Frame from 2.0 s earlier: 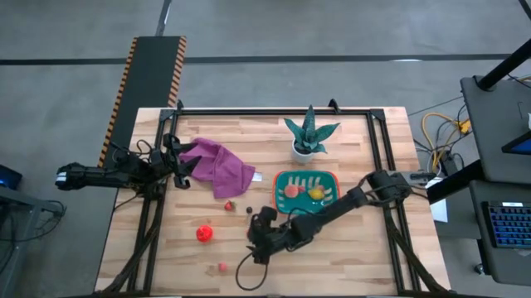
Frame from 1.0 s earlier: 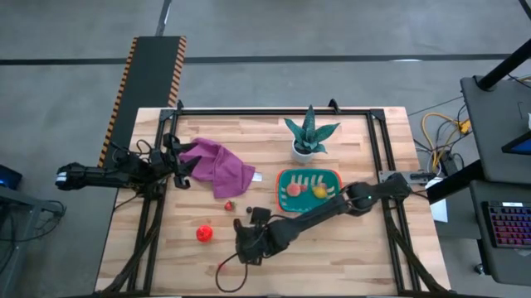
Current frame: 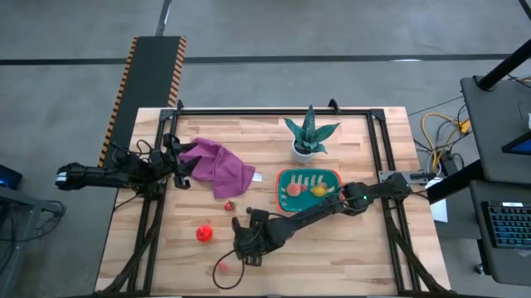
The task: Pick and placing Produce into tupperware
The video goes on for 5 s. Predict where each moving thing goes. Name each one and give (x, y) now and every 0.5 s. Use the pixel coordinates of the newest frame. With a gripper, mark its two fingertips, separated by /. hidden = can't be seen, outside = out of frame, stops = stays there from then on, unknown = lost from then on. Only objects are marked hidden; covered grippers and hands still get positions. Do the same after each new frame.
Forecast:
small red strawberry: hidden hidden hidden hidden hidden hidden (300, 193) (314, 188) hidden hidden hidden
robot's right gripper: (248, 243)/(250, 229) (249, 239)/(250, 233) (250, 237)/(250, 233) (250, 232)/(250, 228) (266, 194)/(267, 190) (282, 188)/(283, 184) (298, 194)/(299, 190) (312, 189)/(314, 186) (307, 187)/(309, 185) (306, 184)/(309, 182) (301, 185)/(304, 183)

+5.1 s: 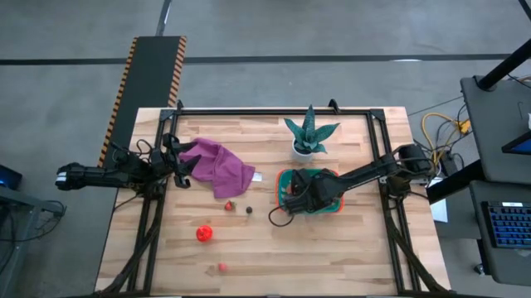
robot's right gripper: (300, 185)/(303, 183) (297, 186)/(301, 183) (277, 185)/(280, 180) (256, 219)/(260, 202) (264, 235)/(263, 222) (306, 223)/(306, 223) (316, 195)/(316, 195) (328, 174)/(328, 174) (336, 172)/(336, 172) (334, 177)/(334, 177) (332, 175)/(332, 175)

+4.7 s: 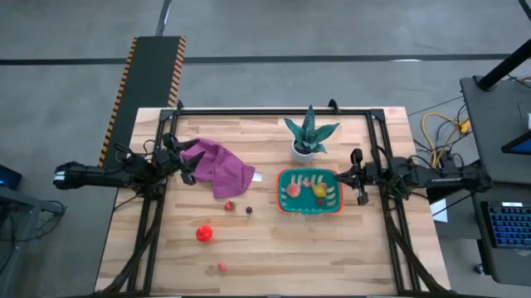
robot's left gripper: (200, 141)/(205, 151) (200, 141)/(205, 151) (201, 142)/(206, 152) (201, 142)/(206, 152) (201, 142)/(206, 152) (197, 136)/(206, 152) (205, 142)/(208, 163) (212, 151)/(215, 170) (217, 177)/(214, 197) (214, 205)/(206, 225) (207, 226)/(197, 245)
robot's right gripper: (333, 178)/(333, 178) (332, 173)/(332, 173) (332, 172)/(332, 172) (335, 172)/(335, 172) (335, 165)/(335, 165) stops

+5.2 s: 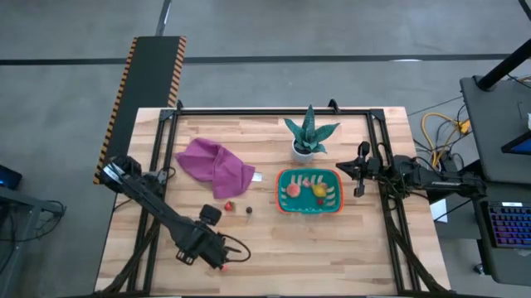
robot's left gripper: (210, 226)/(199, 244) (213, 229)/(201, 245) (214, 229)/(202, 245) (216, 230)/(204, 245) (219, 229)/(206, 243) (219, 229)/(206, 243) (217, 231)/(207, 241) (217, 230)/(207, 241) (230, 218)/(221, 230) (249, 206)/(242, 219) (267, 192)/(261, 206)

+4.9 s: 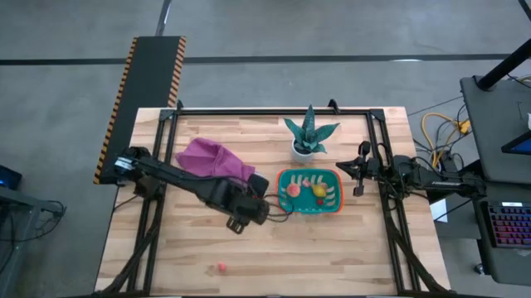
red tomato: hidden hidden (290, 185) (303, 186) (309, 188) hidden hidden hidden hidden hidden hidden
robot's left gripper: (263, 196)/(257, 210) (282, 182)/(276, 196) (297, 176)/(292, 191) (309, 179)/(303, 193) (318, 178)/(312, 192) (317, 169)/(312, 183) (316, 173)/(310, 186) stops

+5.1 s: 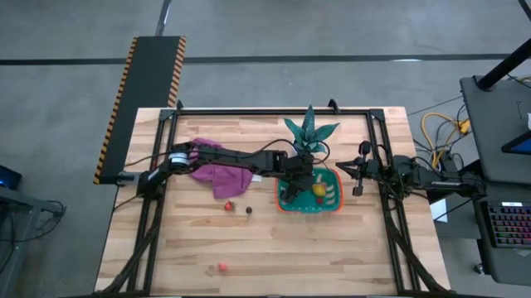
robot's left gripper: (313, 173)/(307, 187) (314, 174)/(306, 190) (308, 162)/(303, 180) (274, 154)/(275, 176) (241, 163)/(246, 184) (227, 178)/(233, 197) (227, 182)/(233, 201) (227, 184)/(232, 202) (224, 187)/(228, 205) (222, 188)/(227, 208) (226, 189)/(230, 210)
robot's right gripper: (335, 164)/(335, 164) (335, 164)/(335, 164) (335, 164)/(335, 164) (335, 164)/(335, 164) (335, 164)/(335, 164) (335, 164)/(335, 164) (335, 165)/(335, 165) (331, 176)/(331, 176) stops

